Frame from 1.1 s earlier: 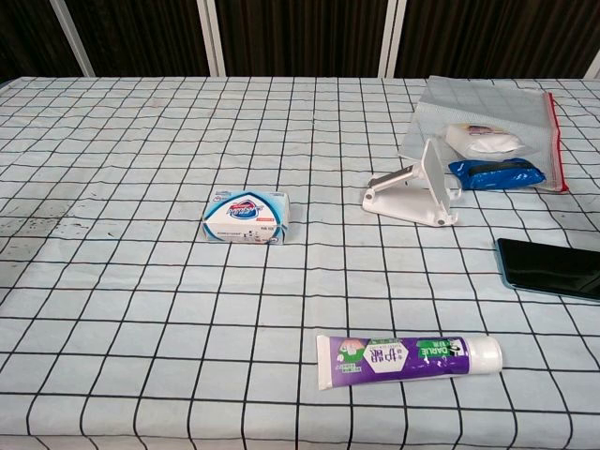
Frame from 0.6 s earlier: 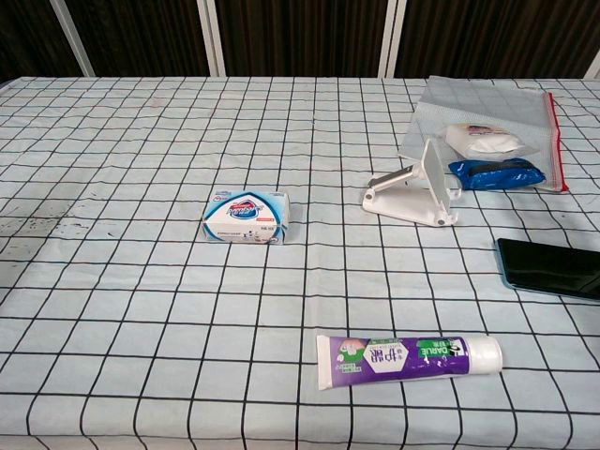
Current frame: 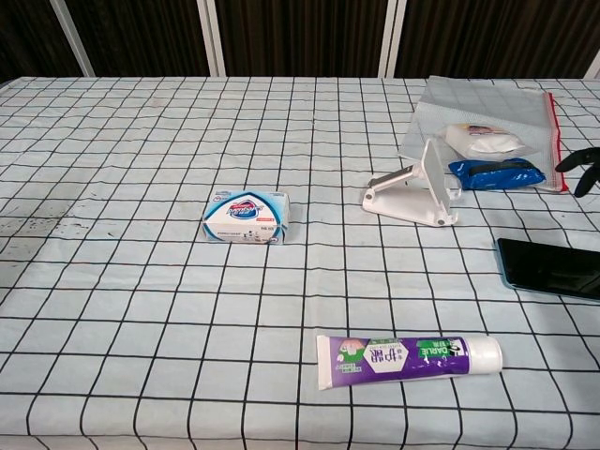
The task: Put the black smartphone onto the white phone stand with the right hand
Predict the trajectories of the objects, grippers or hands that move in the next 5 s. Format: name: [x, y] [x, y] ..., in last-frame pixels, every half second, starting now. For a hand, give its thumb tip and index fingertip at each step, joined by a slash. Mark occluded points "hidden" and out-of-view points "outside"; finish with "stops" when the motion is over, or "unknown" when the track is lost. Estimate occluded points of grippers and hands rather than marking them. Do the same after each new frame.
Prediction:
black smartphone: [568, 270] [568, 270] [568, 270] [568, 270] [568, 271] [569, 272] [570, 273] [563, 259] [537, 197] [497, 122] [457, 111]
right robot hand: [598, 260]/[556, 170] [586, 284]/[543, 199] [580, 295]/[546, 217] [578, 302]/[544, 224] [575, 304]/[544, 232] [572, 306]/[546, 240] [573, 307]/[550, 246] [567, 292]/[546, 231] [538, 227]/[526, 168] [489, 143]/[492, 92] [448, 125]/[459, 84]

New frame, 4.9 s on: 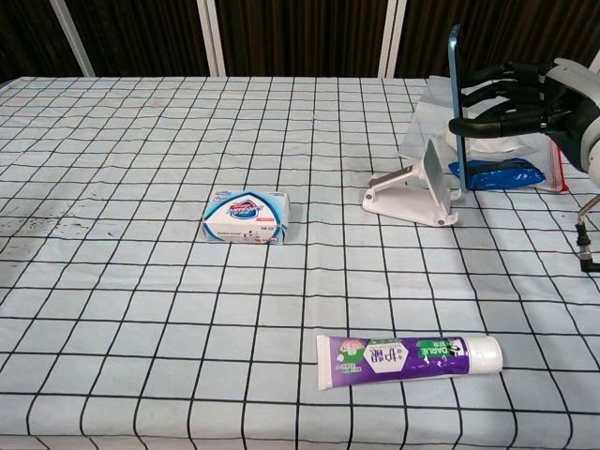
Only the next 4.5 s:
black smartphone: [458, 111] [450, 112] [452, 132] [449, 142] [447, 144] [443, 148] [439, 151] [430, 154] stops
right robot hand: [450, 126]/[460, 83] [441, 124]/[455, 85] [442, 143]/[456, 106] [439, 153]/[453, 115] [438, 156]/[451, 118] [435, 161]/[446, 122] [431, 167]/[446, 121] [427, 169]/[462, 101] [436, 173]/[475, 98] [470, 184]/[502, 97]

